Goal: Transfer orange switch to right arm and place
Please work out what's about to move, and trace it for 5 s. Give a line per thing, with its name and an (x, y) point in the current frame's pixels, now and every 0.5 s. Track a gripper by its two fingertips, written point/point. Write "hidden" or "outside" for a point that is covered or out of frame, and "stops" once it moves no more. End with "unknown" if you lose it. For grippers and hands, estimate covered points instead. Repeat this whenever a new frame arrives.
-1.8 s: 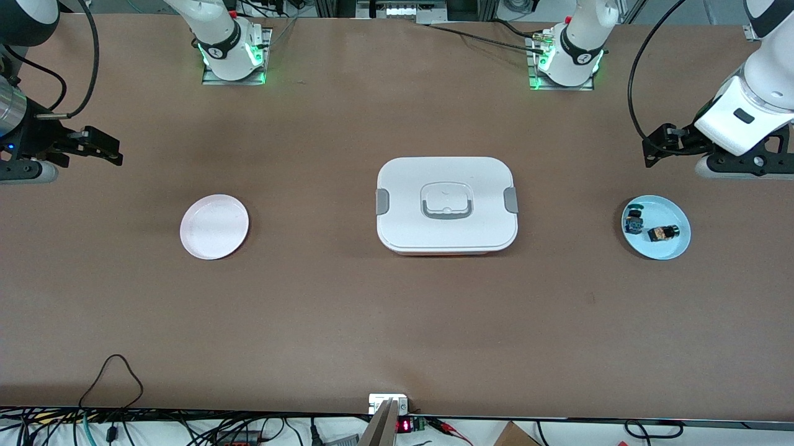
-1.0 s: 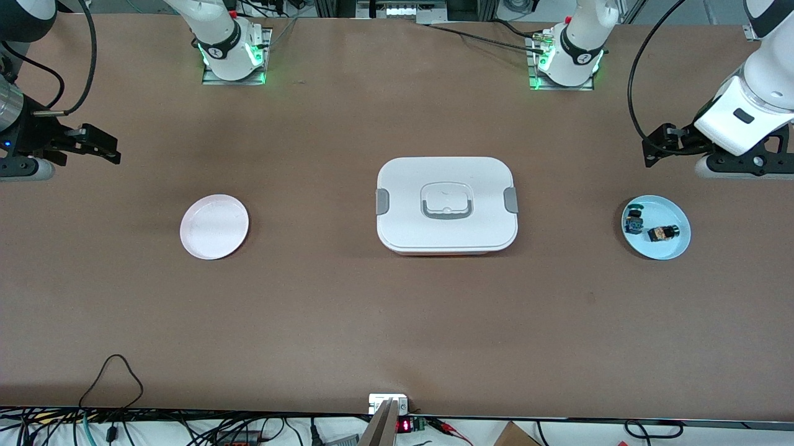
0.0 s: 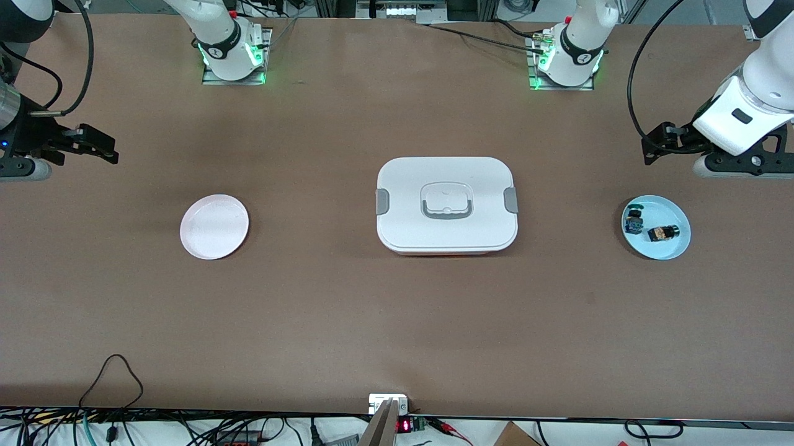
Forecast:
robot's left gripper: (647, 160)/(700, 161) (648, 159)/(701, 160) (652, 153)/(702, 153) (656, 165)/(704, 163) (674, 201)/(714, 193) (671, 231)/(706, 223) (662, 244)/(694, 238) (655, 243)/(686, 238) (651, 240)/(681, 235) (651, 237)/(674, 234) (656, 230)/(679, 228)

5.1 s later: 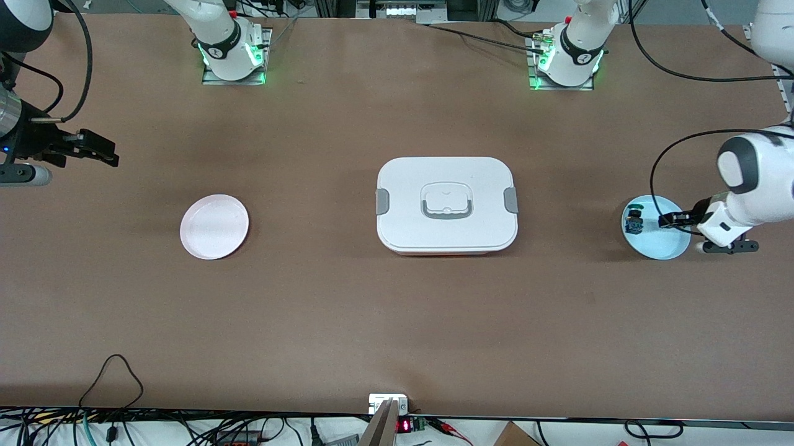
orange and black switch: (670, 221) (669, 213) (632, 206) (561, 191) (496, 183) (431, 176) (398, 171) (392, 169) (386, 167) stops
robot's left gripper: (661, 225)/(685, 224) (659, 215)/(682, 222) (618, 198)/(631, 216) (555, 169)/(554, 198) (496, 158)/(488, 192) (425, 161)/(421, 197) (379, 153)/(378, 189) stops
robot's right gripper: (66, 162)/(114, 162) (69, 164)/(117, 164) (107, 167)/(147, 163) (186, 175)/(206, 165) (268, 163)/(268, 158) (313, 158)/(309, 159) (349, 166)/(347, 160) (364, 167)/(360, 163) (380, 166)/(377, 164) stops

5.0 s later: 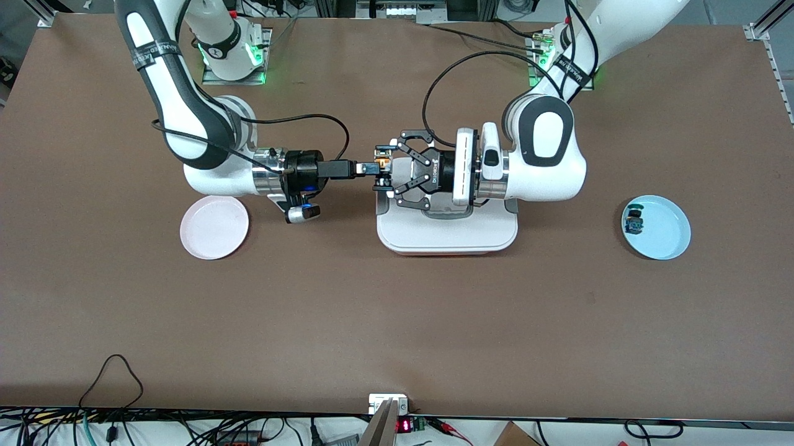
orange and black switch: (383, 166) (383, 166) (383, 166) (383, 166) (383, 166) (384, 165) (375, 169) (332, 178) (268, 182) (220, 195) (202, 211)
robot's left gripper: (375, 152)/(373, 187) (375, 152)/(373, 187) (375, 152)/(373, 187) (375, 152)/(373, 187) (375, 151)/(373, 187) (380, 146)/(378, 194) (393, 140)/(391, 190) (430, 136)/(427, 183) (474, 140)/(481, 178) (531, 138)/(557, 170) (600, 149)/(644, 167)
robot's right gripper: (385, 169)/(382, 168) (387, 173)/(384, 173) (388, 173)/(384, 173) (394, 172)/(392, 171) (394, 171)/(393, 171) (397, 168)/(395, 167) (392, 172)/(390, 171) (342, 184)/(342, 182) (274, 186)/(279, 181) (220, 198)/(230, 188) (198, 219)/(206, 204)

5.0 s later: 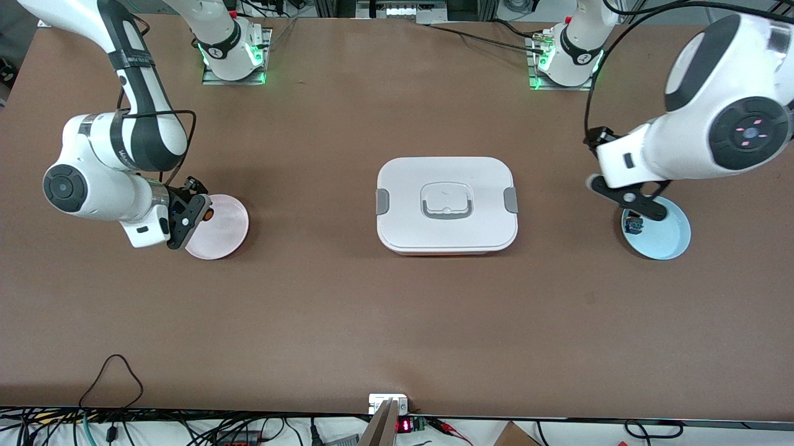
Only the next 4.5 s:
orange and black switch: (202, 211) (202, 218) (208, 224) (216, 227) stops
robot's left gripper: (595, 147)/(638, 166) (648, 159)/(701, 160) (651, 157)/(703, 156) stops
robot's right gripper: (198, 218)/(206, 204) (201, 226)/(206, 211) (208, 233)/(212, 219) (215, 236)/(217, 223) (208, 244)/(213, 214) (173, 257)/(185, 221) (134, 245)/(165, 211) (142, 208)/(180, 195) (89, 188)/(136, 183) (56, 173)/(103, 175)

